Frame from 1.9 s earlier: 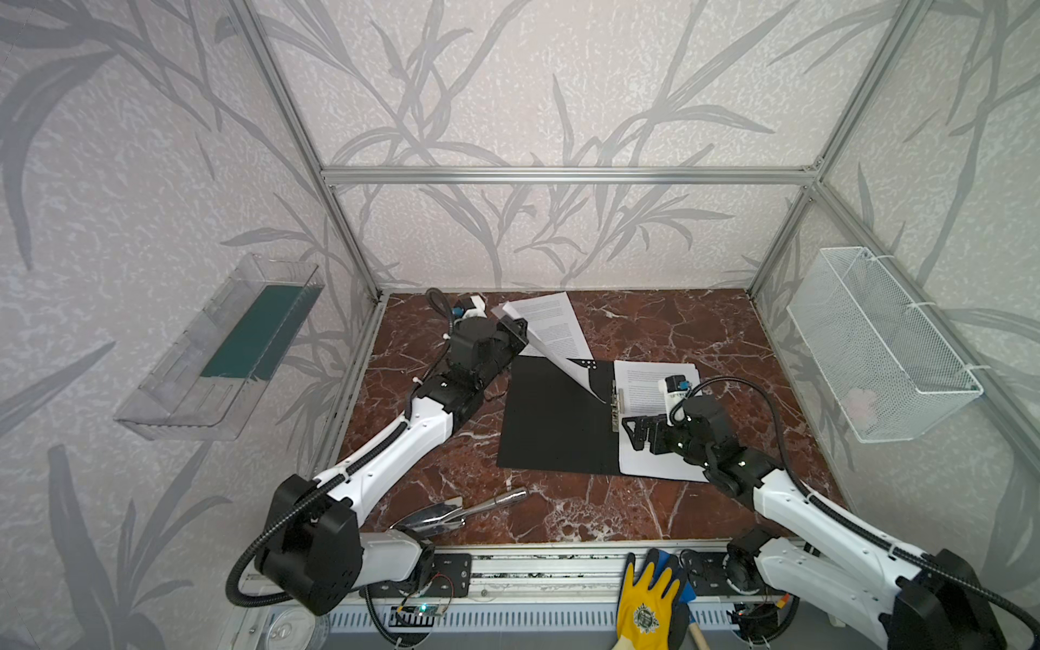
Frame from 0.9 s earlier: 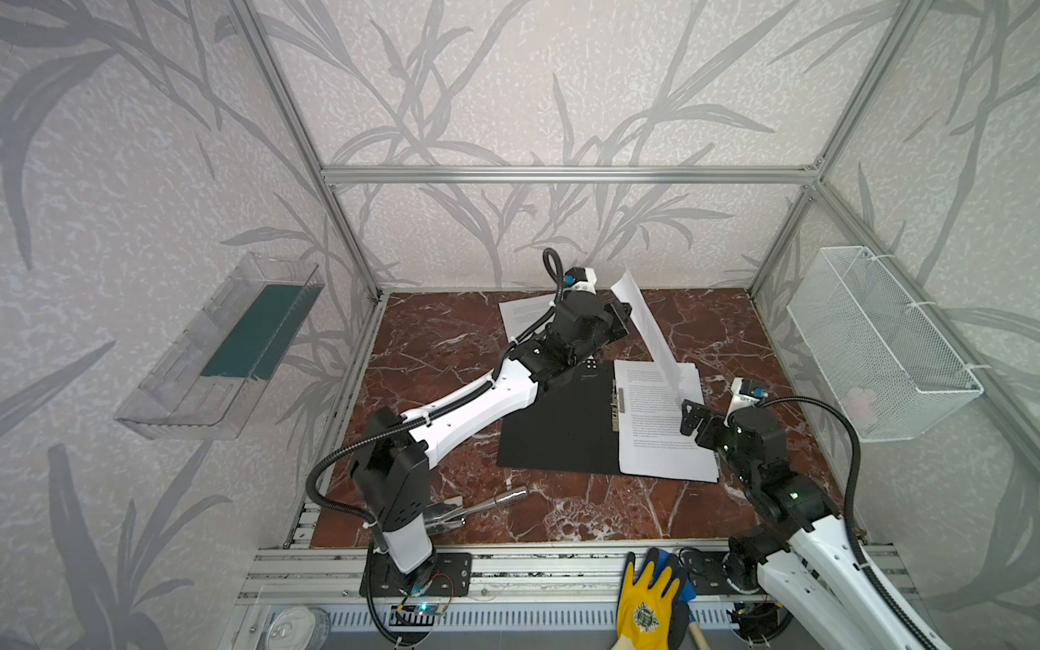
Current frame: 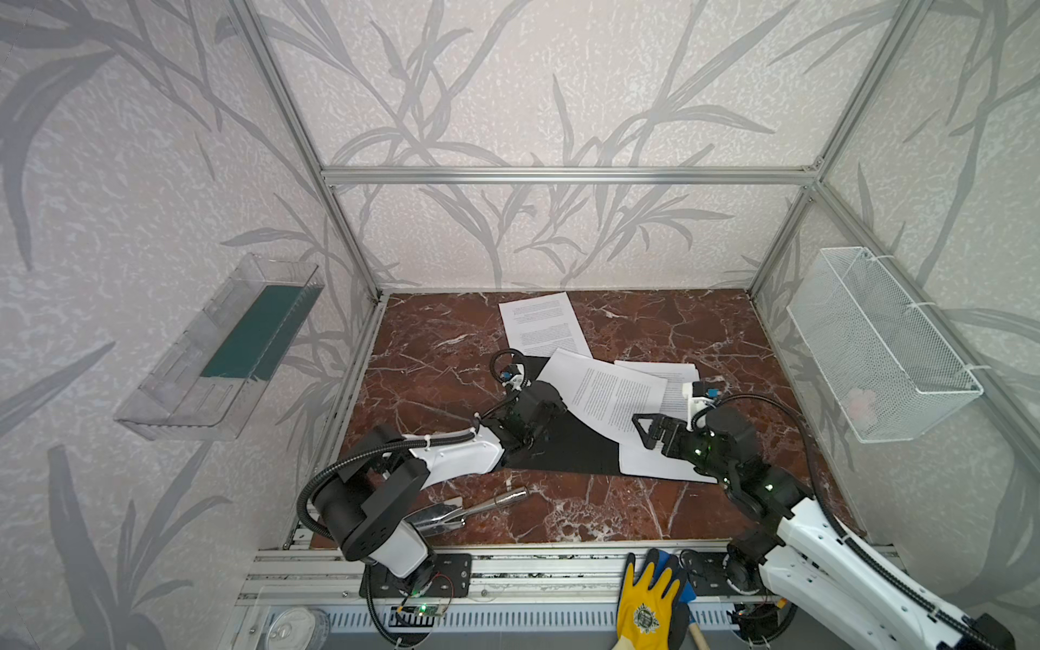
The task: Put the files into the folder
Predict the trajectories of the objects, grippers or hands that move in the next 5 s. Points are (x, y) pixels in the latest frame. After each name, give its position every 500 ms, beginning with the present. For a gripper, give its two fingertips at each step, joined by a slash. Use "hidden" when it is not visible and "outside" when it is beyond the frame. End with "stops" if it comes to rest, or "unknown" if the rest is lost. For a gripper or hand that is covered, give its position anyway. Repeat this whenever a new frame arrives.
printed white paper sheet: (608, 398) (606, 400) (604, 401) (605, 399) (611, 392) (623, 389) (628, 388) (633, 390) (636, 392) (641, 395) (645, 393)
robot's left gripper: (556, 392)/(556, 392) (561, 401)/(561, 401) (563, 397)/(563, 397) (560, 390)/(560, 390) (578, 382)/(578, 382) (589, 380)/(589, 380) (591, 379)/(591, 379) (596, 387)/(596, 387) (597, 396)/(597, 396) stops
robot's right gripper: (633, 418)/(661, 425) (597, 431)/(620, 446) (590, 428)/(609, 446) (587, 418)/(607, 432) (613, 404)/(634, 417) (619, 423)/(637, 439) (619, 423)/(633, 444) (622, 411)/(633, 434) (629, 408)/(634, 423) (631, 413)/(633, 420) (634, 417)/(634, 418)

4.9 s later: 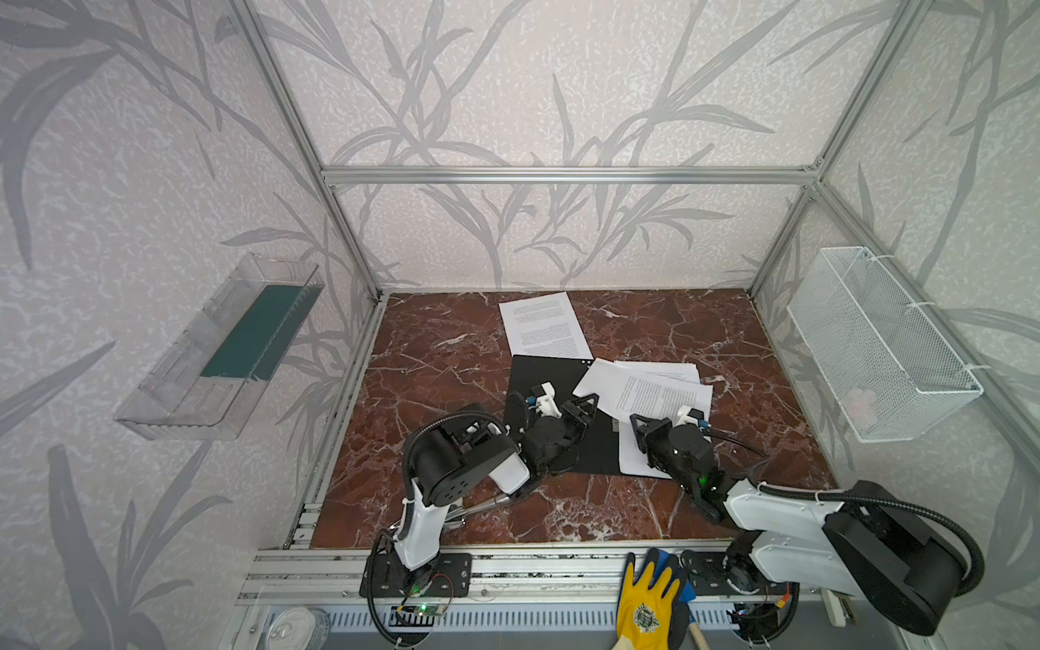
printed white paper sheet: (644, 396) (651, 381) (628, 366) (600, 382) (618, 419) (612, 417) (612, 416) (615, 415) (615, 413) (617, 411) (637, 414)
robot's left gripper: (596, 400)/(598, 396) (587, 397)/(602, 382) (529, 388)/(559, 385) (494, 400)/(536, 411) (543, 432)/(581, 443) (579, 432)/(614, 438) (582, 434)/(615, 438) (584, 432)/(617, 436) (585, 432)/(617, 435) (589, 431)/(620, 434) (571, 410)/(603, 421)
robot's right gripper: (633, 416)/(633, 416) (640, 406)/(640, 406) (638, 375)/(638, 375) (615, 413)/(615, 413) (637, 433)/(638, 433) (637, 423)/(641, 422) (634, 420)/(647, 418) (626, 420)/(638, 425) (642, 413)/(648, 417) (645, 422)/(647, 423) (670, 397)/(670, 397)

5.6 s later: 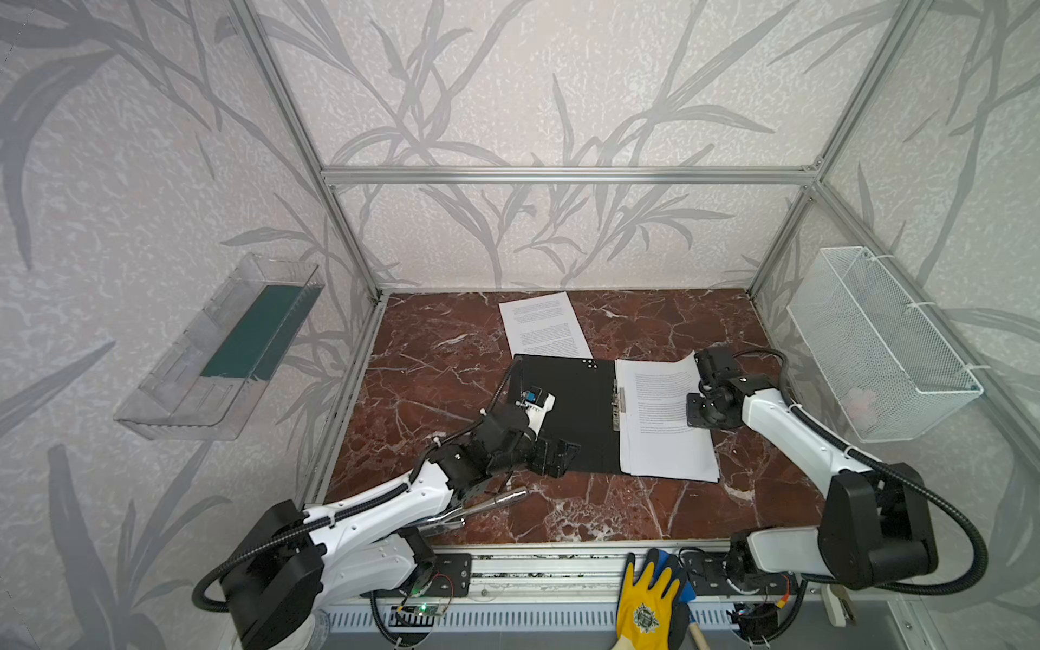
robot's left gripper: (547, 433)/(580, 449) (548, 434)/(581, 450) (549, 435)/(581, 450) (549, 435)/(581, 450) (548, 436)/(581, 450) (541, 430)/(575, 443) (491, 402)/(529, 400) (490, 360)/(518, 350) (494, 328)/(517, 321) (499, 325)/(520, 316) (521, 330)/(539, 319)
robot's right gripper: (702, 417)/(702, 417) (695, 416)/(695, 416) (692, 419)/(692, 419) (692, 419)/(693, 419) (688, 420)/(699, 420) (681, 408)/(709, 409) (665, 391)/(704, 393) (630, 429)/(662, 424) (618, 428)/(648, 422) (614, 428)/(643, 422) (611, 427)/(639, 421)

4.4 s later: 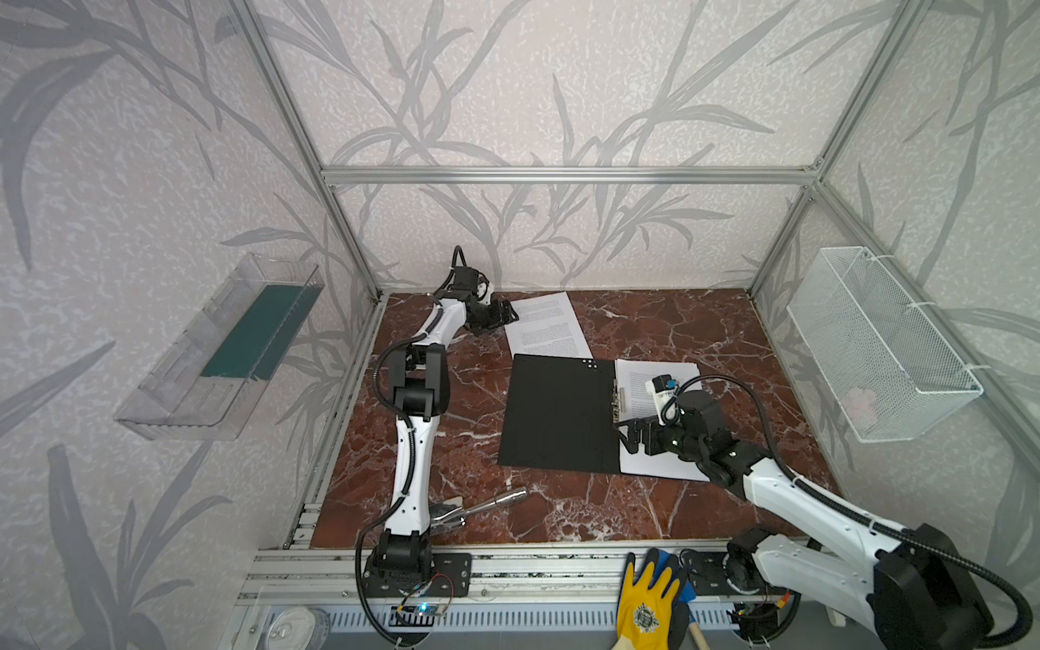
printed white paper sheet: (544, 327) (552, 328) (567, 331) (567, 331) (567, 331) (564, 331) (565, 327) (562, 328) (562, 327) (562, 318) (567, 274)
robot's left gripper: (498, 326)/(519, 317) (517, 329)/(536, 318) (532, 332)/(548, 322) (528, 335)/(546, 327) (524, 330)/(542, 320) (528, 326)/(546, 316) (538, 332)/(552, 320) (536, 342)/(552, 330) (535, 337)/(542, 331) (538, 321)/(538, 321) (541, 263)/(541, 263)
robot's right gripper: (614, 427)/(644, 422) (612, 427)/(640, 421) (611, 431)/(641, 426) (597, 352)/(608, 352) (583, 345)/(587, 345) (579, 346)/(582, 346) (573, 345)/(576, 345) (573, 345)/(575, 345) (569, 344)/(575, 344) (571, 338)/(590, 338) (624, 319)/(660, 318)

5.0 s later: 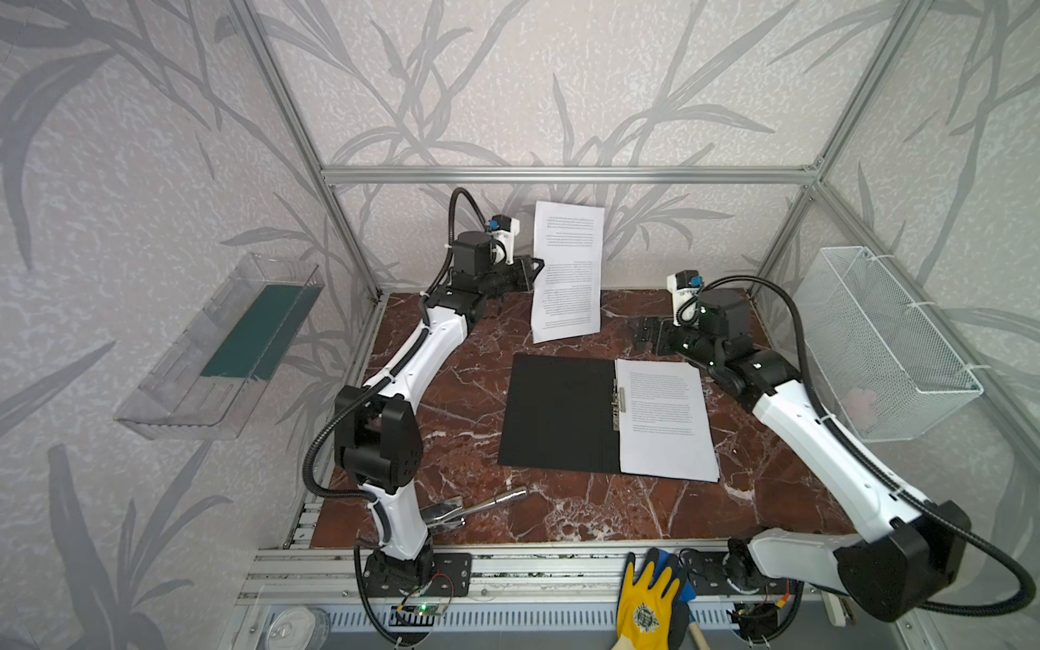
printed white paper sheet: (567, 271) (624, 355) (651, 409) (624, 414) (609, 417) (609, 418) (608, 420) (612, 418) (631, 409) (659, 409) (662, 413)
robot's left gripper: (546, 263)/(546, 263) (647, 357)/(647, 357) (613, 383)/(613, 383) (581, 400)/(581, 400) (576, 402)/(577, 402) (576, 408)/(576, 408) (576, 409)/(576, 409) (577, 410)/(578, 410) (576, 390)/(609, 399) stops
robot's right gripper: (629, 321)/(665, 320) (690, 367)/(726, 375) (676, 398)/(708, 403) (656, 407)/(684, 414) (641, 419)/(660, 426) (635, 420)/(645, 424) (634, 418)/(638, 420) (635, 420)/(635, 420) (658, 405)/(658, 405) (686, 406)/(686, 406) (689, 406)/(689, 406)

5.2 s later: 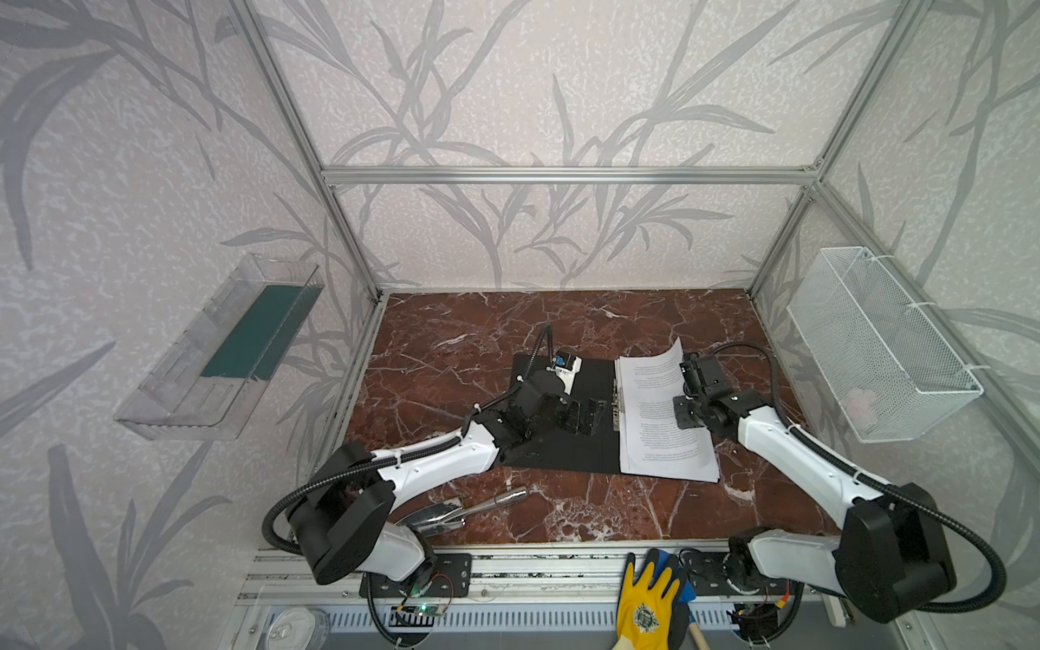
robot's left gripper: (570, 391)/(605, 404) (569, 392)/(605, 405) (569, 396)/(604, 409) (569, 395)/(604, 408) (568, 395)/(604, 408) (568, 395)/(604, 408) (577, 387)/(611, 399) (593, 385)/(618, 388) (610, 385)/(631, 386) (619, 384)/(637, 383) (621, 387)/(636, 384)
robot's right gripper: (691, 407)/(691, 407) (691, 409)/(691, 409) (685, 412)/(685, 412) (679, 411)/(679, 411) (677, 412)/(677, 412) (671, 413)/(681, 411) (661, 403)/(697, 400) (634, 384)/(667, 388) (632, 376)/(661, 384) stops

